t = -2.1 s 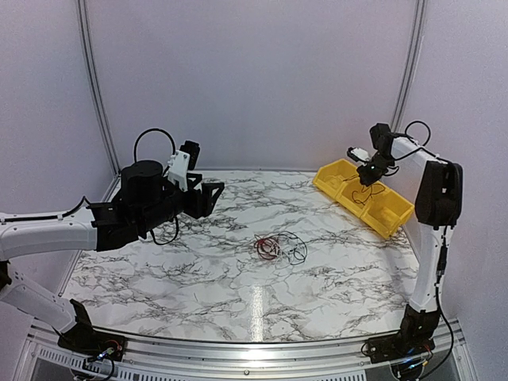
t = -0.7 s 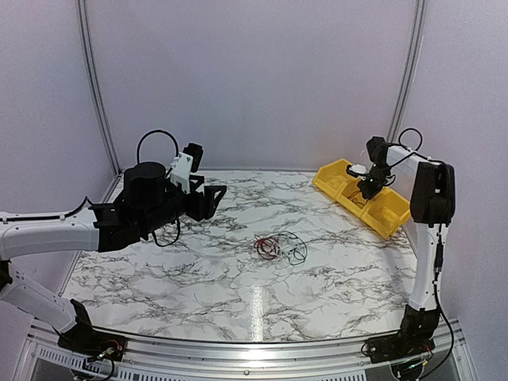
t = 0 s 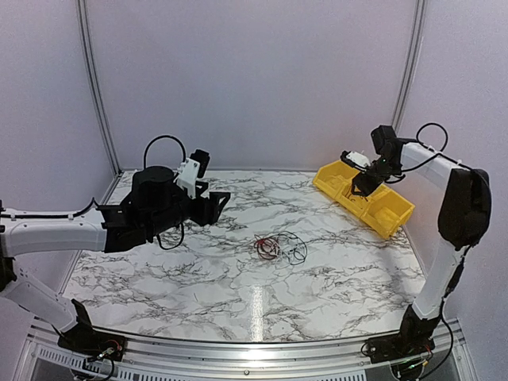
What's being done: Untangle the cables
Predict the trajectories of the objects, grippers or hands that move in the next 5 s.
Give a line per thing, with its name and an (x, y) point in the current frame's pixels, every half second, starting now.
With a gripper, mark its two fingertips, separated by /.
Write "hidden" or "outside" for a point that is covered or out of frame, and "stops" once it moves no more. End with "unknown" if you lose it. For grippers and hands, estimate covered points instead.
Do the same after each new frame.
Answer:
black cable: (291, 248) (291, 248) (291, 248) (291, 248) (292, 247) (293, 239) (302, 193) (311, 133) (301, 167) (308, 210) (294, 216)
thin red cable: (266, 245) (266, 245) (266, 245) (266, 245) (266, 245) hidden hidden hidden (265, 235) (264, 236) hidden
white cable: (283, 252) (283, 252) (283, 252) (283, 252) (283, 252) (282, 254) (280, 256) (277, 258) (271, 261) stops
robot's left gripper: (208, 186)/(229, 196) (219, 205)/(240, 217) (231, 210)/(250, 222) (246, 222)/(265, 231) (269, 224)/(288, 231) (278, 232)/(292, 236) (278, 234)/(289, 237) (274, 237)/(282, 239) (258, 229)/(271, 233) (243, 219)/(260, 227) (274, 219)/(287, 229)
robot's right gripper: (352, 192)/(360, 185) (309, 225)/(314, 218) (306, 249)/(311, 245) (304, 251)/(306, 250) (304, 244)/(304, 244) (302, 231)/(302, 231) (314, 165)/(314, 165) (337, 102)/(337, 102) (325, 141)/(325, 141) (317, 180)/(317, 180) (313, 185)/(313, 185)

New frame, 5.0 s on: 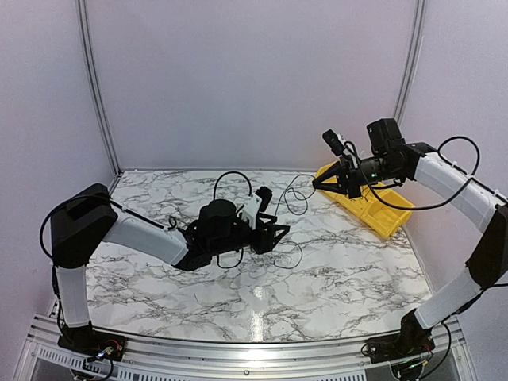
black cable: (293, 216) (290, 224) (285, 229) (260, 230) (232, 249) (221, 264) (221, 264) (220, 264) (196, 234) (177, 210) (183, 215)
robot's left gripper: (275, 219)/(287, 228) (274, 218)/(274, 218) (272, 215)/(272, 215) (245, 214)/(245, 214) (212, 248)/(212, 248) (205, 255)/(205, 255) (205, 254)/(205, 254) (205, 253)/(205, 253) (180, 215)/(180, 215) (138, 168)/(138, 168) (148, 168)/(148, 168)
robot's right gripper: (313, 185)/(313, 185) (312, 186)/(312, 186) (314, 198)/(318, 194) (298, 207)/(301, 203) (254, 243)/(256, 237) (233, 259)/(235, 253) (227, 270)/(229, 266) (222, 269)/(223, 268) (223, 267)/(223, 267) stops

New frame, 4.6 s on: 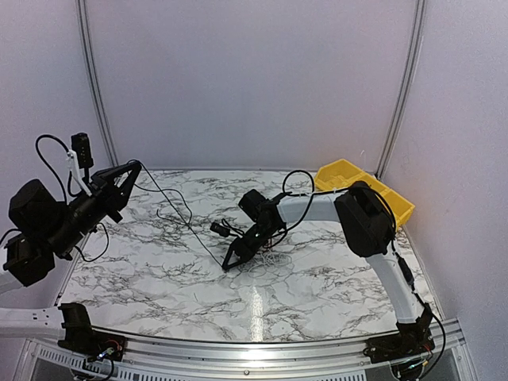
black cable: (175, 207) (186, 217) (197, 230) (202, 237) (209, 241) (238, 214) (286, 164) (354, 158) (369, 172) (366, 184) (360, 188)
robot's left gripper: (138, 164)/(138, 164) (157, 178)/(157, 178) (183, 210)/(183, 210) (191, 215)/(191, 215) (203, 221)/(203, 221) (192, 212)/(208, 219) (216, 176)/(235, 187) (210, 195)/(229, 206) (208, 191)/(227, 201) stops
robot's right gripper: (226, 268)/(226, 268) (227, 259)/(227, 259) (227, 232)/(227, 231) (228, 238)/(227, 234) (216, 226)/(216, 221) (235, 196)/(235, 196) (297, 126)/(297, 126) (377, 134)/(377, 134) (386, 153)/(386, 153) (384, 173)/(384, 173) (371, 183)/(371, 183)

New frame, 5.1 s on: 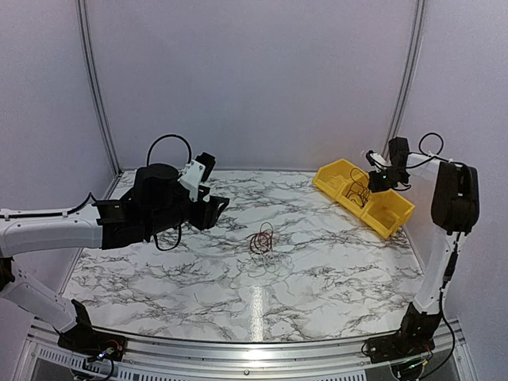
robot's left gripper: (208, 191)/(228, 201) (209, 191)/(228, 202) (210, 192)/(229, 203) (210, 192)/(229, 203) (210, 192)/(229, 203) (211, 192)/(230, 203) (204, 194)/(233, 210) (200, 192)/(230, 205) (228, 218)/(244, 222) (244, 237)/(253, 236) (253, 235)/(253, 235)
robot's right gripper: (370, 187)/(370, 187) (371, 192)/(376, 191) (369, 174)/(378, 172) (363, 182)/(364, 181) (364, 186)/(364, 186) (363, 188)/(370, 185) (350, 155)/(360, 151) (299, 197)/(304, 188) (295, 200)/(299, 190) (294, 207)/(297, 198) (293, 212)/(297, 203)

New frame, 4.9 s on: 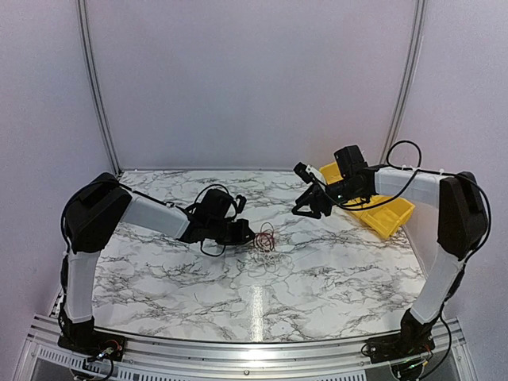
dark red cable: (264, 241) (271, 218) (280, 224) (283, 224) (282, 221) (281, 220) (294, 197) (342, 159) (385, 154) (395, 178) (393, 199)
robot's left gripper: (252, 237)/(253, 237) (259, 211)/(260, 211) (271, 217)/(271, 217) (251, 229)/(263, 233) (261, 236)/(270, 235) (279, 222)/(280, 221) (260, 237)/(261, 237) (262, 215)/(264, 213) (257, 214)/(263, 211) (253, 220)/(260, 218) (253, 221)/(260, 219)
robot's right gripper: (293, 212)/(297, 203) (286, 218)/(289, 208) (275, 220)/(275, 214) (276, 214)/(276, 214) (276, 209)/(276, 208) (275, 208)/(275, 208) (290, 177)/(290, 176) (349, 132)/(349, 132) (391, 132)/(391, 131) (403, 154)/(403, 153) (402, 183)/(403, 183)

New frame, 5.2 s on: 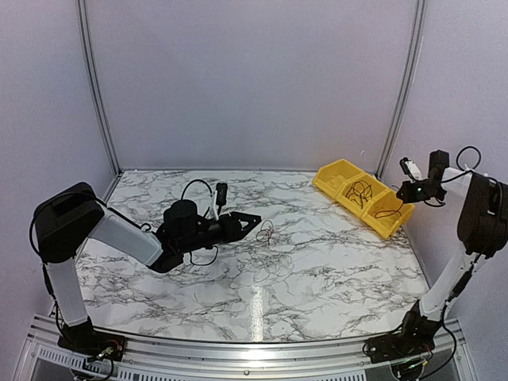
thin red cable: (265, 233) (265, 233) (265, 233) (265, 233) (265, 233) (265, 233) (265, 233) (268, 230) (281, 224) (292, 219) (291, 218)
robot's left gripper: (253, 222)/(260, 219) (251, 225)/(258, 223) (251, 225)/(257, 223) (250, 227)/(257, 224) (243, 236)/(253, 235) (249, 224)/(259, 224) (251, 226)/(261, 227) (263, 225)/(265, 225) (276, 209)/(276, 209) (287, 209)/(287, 209) (288, 208)/(288, 208)
robot's right gripper: (398, 195)/(398, 195) (393, 202)/(394, 202) (392, 204)/(399, 204) (389, 182)/(399, 180) (330, 175)/(336, 169) (301, 217)/(304, 212) (295, 231)/(297, 226) (295, 231)/(298, 226) (296, 213)/(301, 207) (296, 203)/(300, 197) (299, 201)/(302, 196)

